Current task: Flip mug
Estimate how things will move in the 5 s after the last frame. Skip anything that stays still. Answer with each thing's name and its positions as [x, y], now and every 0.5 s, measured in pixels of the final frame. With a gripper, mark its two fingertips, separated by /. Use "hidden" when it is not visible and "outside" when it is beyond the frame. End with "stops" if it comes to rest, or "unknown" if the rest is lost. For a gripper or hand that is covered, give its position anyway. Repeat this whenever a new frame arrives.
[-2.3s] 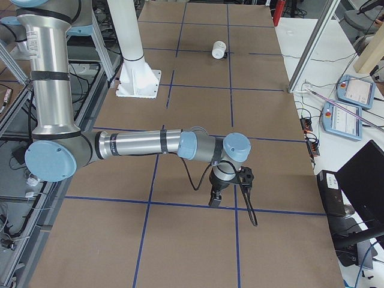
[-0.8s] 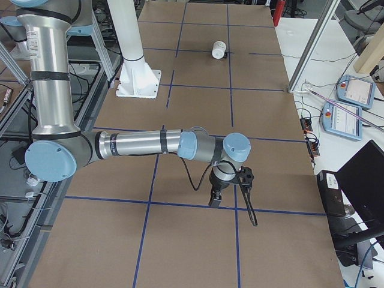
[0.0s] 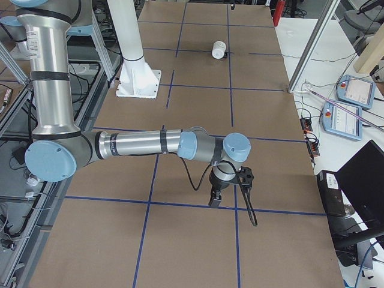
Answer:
robot's left gripper: [230, 11]/[229, 13] [225, 15]/[225, 15] [222, 17]/[220, 17] [221, 18]/[219, 17] [219, 22]/[218, 20] [216, 29]/[215, 27] [215, 36]/[214, 33] [219, 41]/[219, 38] [221, 46]/[222, 43] [219, 48]/[220, 45] [217, 50]/[218, 47]

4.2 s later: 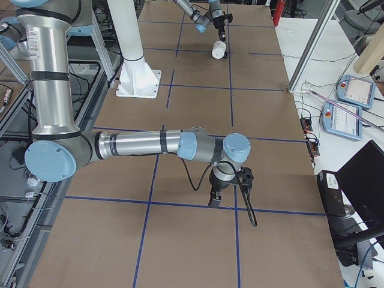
white mug with black handle: [219, 50] [219, 50] [219, 50] [218, 50] [218, 50] [217, 49] [219, 49] [223, 50] [224, 54] [219, 61] [215, 69]
robot's left gripper: [220, 47]/[221, 44] [218, 49]/[219, 46] [217, 50]/[218, 48] [216, 51]/[217, 50] [216, 50]/[216, 49] [215, 49]/[215, 49] [214, 48]/[214, 48] [220, 49]/[220, 49] [224, 55]/[224, 55] [218, 64]/[218, 65] [213, 73]/[213, 74]

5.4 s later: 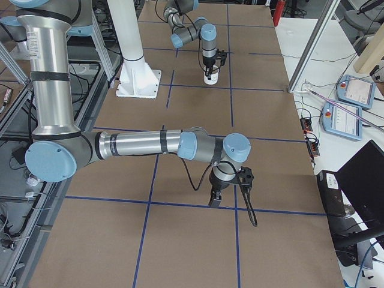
robot's left gripper: [208, 80]/[208, 81] [205, 83]/[205, 84] [204, 84]/[204, 86] [209, 74]/[205, 83] [216, 50]/[212, 57] [230, 29]/[225, 34] [232, 12]/[227, 17] [221, 0]/[218, 5] outside/[215, 3] stops

